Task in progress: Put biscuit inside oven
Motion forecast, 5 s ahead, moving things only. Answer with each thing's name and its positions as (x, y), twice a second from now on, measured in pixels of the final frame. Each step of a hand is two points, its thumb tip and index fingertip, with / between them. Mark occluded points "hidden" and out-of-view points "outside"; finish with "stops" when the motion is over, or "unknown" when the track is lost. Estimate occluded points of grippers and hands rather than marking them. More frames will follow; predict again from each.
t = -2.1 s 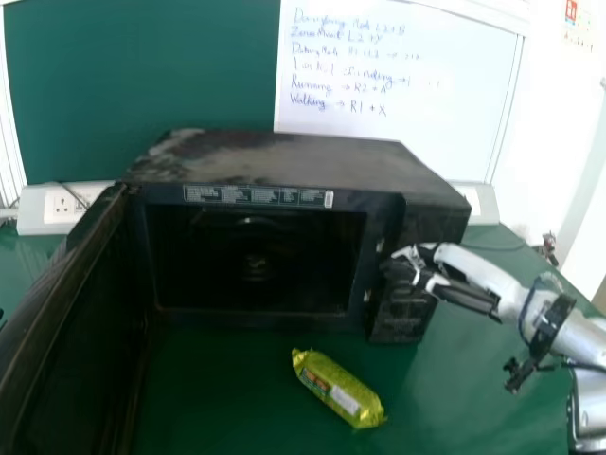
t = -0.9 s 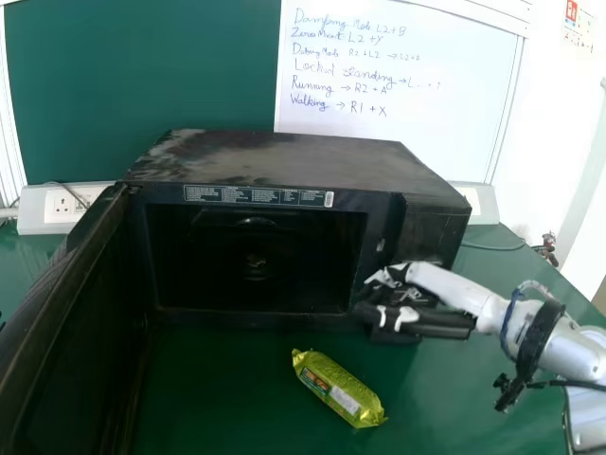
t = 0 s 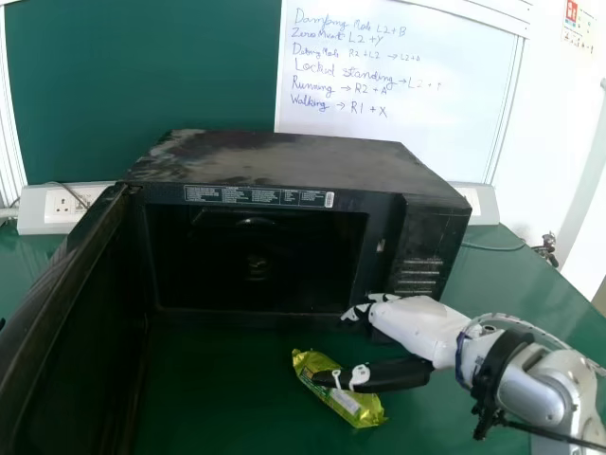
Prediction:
right robot hand: (312, 378)/(338, 324) (315, 398)/(336, 336) (329, 408)/(353, 347) (323, 418)/(349, 360) (320, 431)/(345, 369) (320, 427)/(341, 365) (319, 411)/(337, 355) (320, 395)/(334, 346) (315, 419)/(327, 360) (317, 414)/(327, 360) (318, 415)/(324, 362)

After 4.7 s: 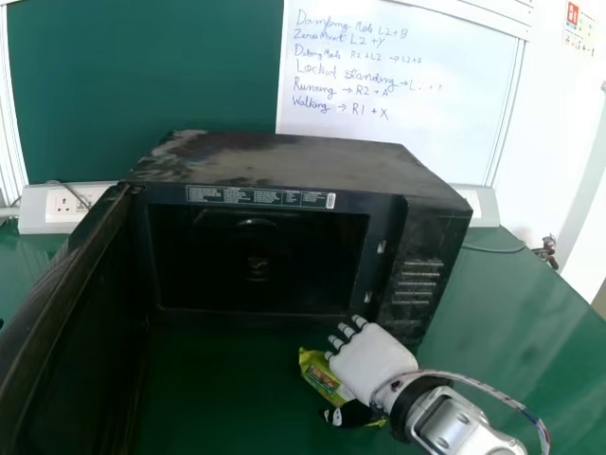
yellow-green biscuit packet: (342, 387) (339, 390) (345, 386) (343, 390) (342, 394) (340, 394) (337, 394) (331, 395) (325, 395) (317, 408) (310, 409)
right robot hand: (318, 412)/(327, 359) (317, 416)/(321, 364) (327, 413)/(327, 360) (325, 413)/(325, 365) (323, 413)/(322, 369) (320, 410)/(321, 369) (318, 408)/(318, 369) (306, 409)/(311, 369) (297, 410)/(306, 370) (287, 420)/(295, 376) (276, 421)/(289, 376)

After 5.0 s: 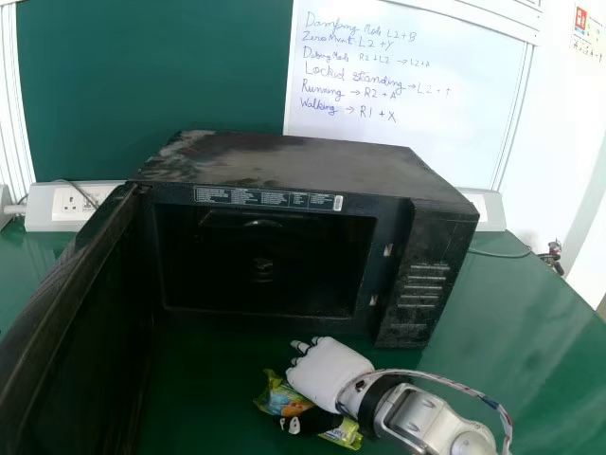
yellow-green biscuit packet: (310, 409) (302, 394) (287, 382) (271, 369) (255, 352) (239, 336) (233, 315) (233, 291) (240, 289) (244, 288) (247, 282)
right robot hand: (276, 421)/(289, 376) (271, 406)/(282, 360) (255, 393)/(267, 348) (239, 379)/(253, 334) (223, 361)/(239, 316) (207, 342)/(224, 299) (201, 318)/(220, 278) (203, 291)/(223, 256) (208, 289)/(228, 256) (213, 287)/(235, 256) (219, 280)/(242, 251)

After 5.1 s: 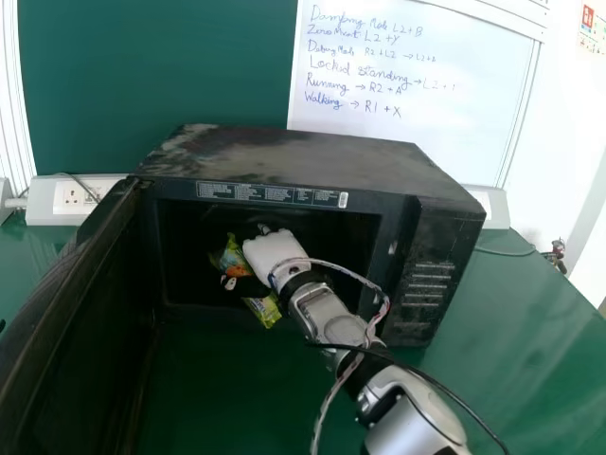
yellow-green biscuit packet: (247, 281) (253, 286) (257, 283) (261, 281) stops
right robot hand: (220, 279)/(243, 250) (218, 271)/(242, 239) (222, 257)/(243, 229) (226, 243)/(244, 219) (224, 237)/(241, 214) (211, 246)/(231, 220) (211, 275)/(225, 242) (232, 293)/(241, 251) (269, 278)/(281, 237) (324, 246)/(329, 213) (406, 239)/(405, 206)

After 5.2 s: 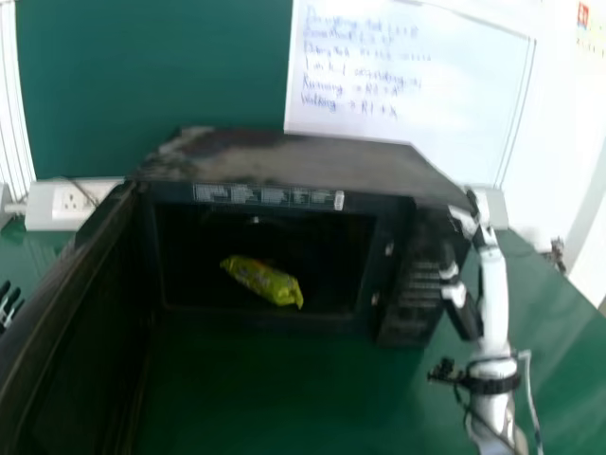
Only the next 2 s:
black microwave oven door: (78, 349) (78, 349) (85, 352) (168, 330) (251, 309)
right robot hand: (446, 243)/(443, 207) (483, 232)/(476, 215) (498, 238)/(499, 218) (491, 236)/(493, 221) (483, 234)/(488, 225)
left robot hand: (3, 318)/(9, 282) (8, 303)/(31, 276) outside outside (153, 309)/(166, 287)

